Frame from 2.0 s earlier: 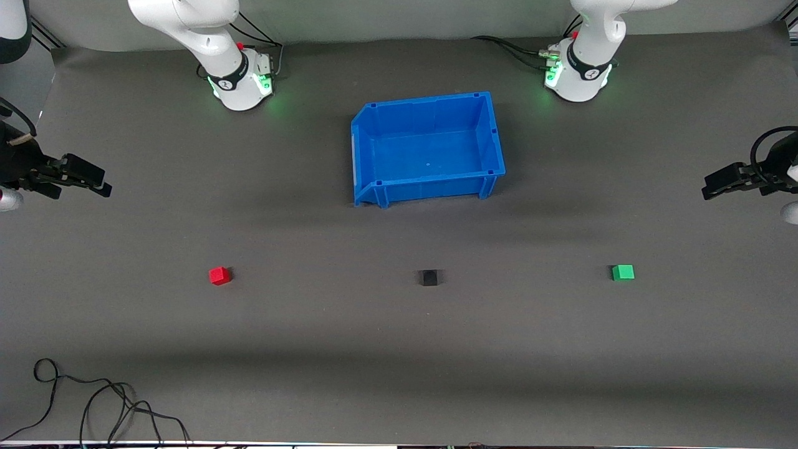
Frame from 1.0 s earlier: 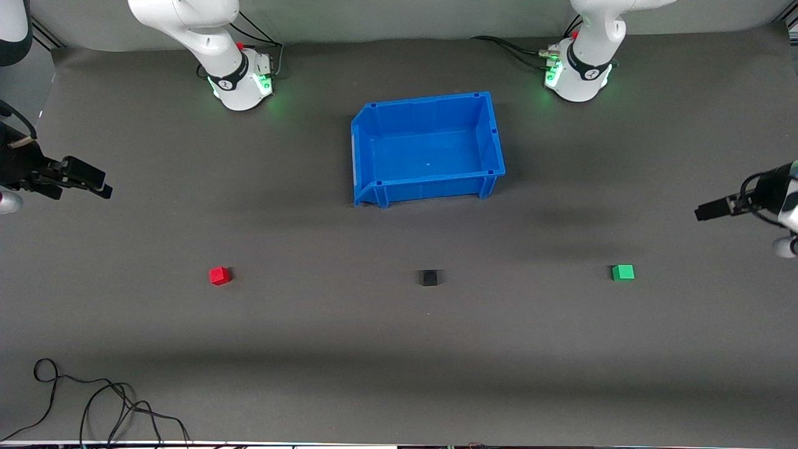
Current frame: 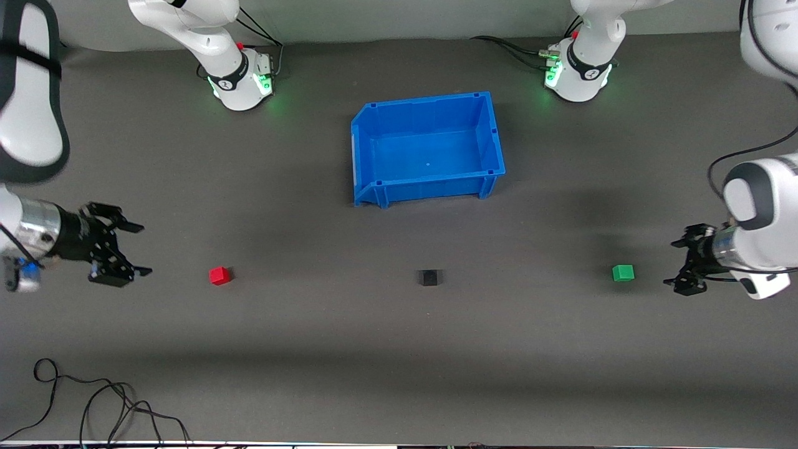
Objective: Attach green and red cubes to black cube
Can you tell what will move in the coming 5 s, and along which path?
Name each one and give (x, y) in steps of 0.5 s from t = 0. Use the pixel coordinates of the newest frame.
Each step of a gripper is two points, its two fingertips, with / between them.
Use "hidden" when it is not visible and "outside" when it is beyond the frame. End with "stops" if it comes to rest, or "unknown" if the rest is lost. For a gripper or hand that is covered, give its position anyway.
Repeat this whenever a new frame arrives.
red cube: (219, 276) (219, 276) (219, 276) (219, 276) (219, 276) (227, 279) (254, 284) (281, 288) (342, 282) (383, 273) (395, 274)
green cube: (622, 272) (622, 272) (622, 273) (622, 275) (622, 276) (613, 278) (583, 281) (552, 284) (500, 282) (466, 279) (458, 280)
robot's left gripper: (667, 282)/(673, 247) (637, 288)/(635, 257) (629, 291)/(626, 263) (626, 289)/(624, 268) (629, 291)/(626, 268) (626, 288)/(624, 275) (602, 303)/(600, 289) (555, 294)/(555, 281) (504, 291)/(503, 278) (468, 287)/(467, 275) (454, 290)/(453, 277)
robot's right gripper: (142, 232)/(149, 272) (177, 259)/(176, 296) (202, 259)/(205, 292) (212, 263)/(217, 293) (219, 269)/(222, 287) (219, 273)/(221, 286) (223, 278)/(225, 291) (281, 282)/(283, 296) (343, 278)/(344, 292) (384, 268)/(385, 282) (398, 267)/(400, 281)

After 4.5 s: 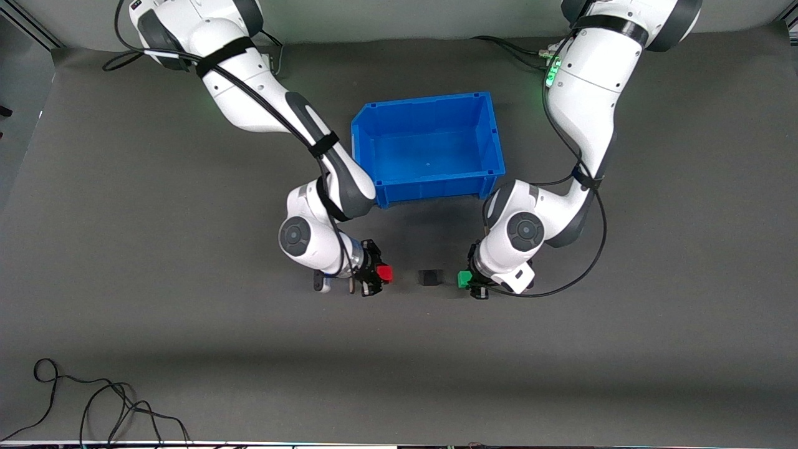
red cube: (384, 273) (395, 274) (406, 274) (414, 275) stops
green cube: (465, 279) (458, 280) (451, 280) stops
robot's left gripper: (468, 287)/(467, 275) (453, 290)/(452, 277) (449, 289)/(448, 276) (447, 288)/(446, 276) (447, 288)/(446, 276) (448, 291)/(446, 276) (478, 308)/(479, 274) (557, 310)/(570, 274) (643, 271)/(680, 253) (691, 237)/(739, 230) (709, 215)/(761, 209)
robot's right gripper: (385, 268)/(385, 282) (399, 267)/(400, 281) (409, 268)/(411, 281) (416, 270)/(418, 283) (417, 271)/(419, 286) (415, 268)/(418, 300) (373, 277)/(381, 310) (288, 287)/(312, 313) (223, 282)/(261, 294) (145, 249)/(191, 255) (95, 230)/(143, 230)

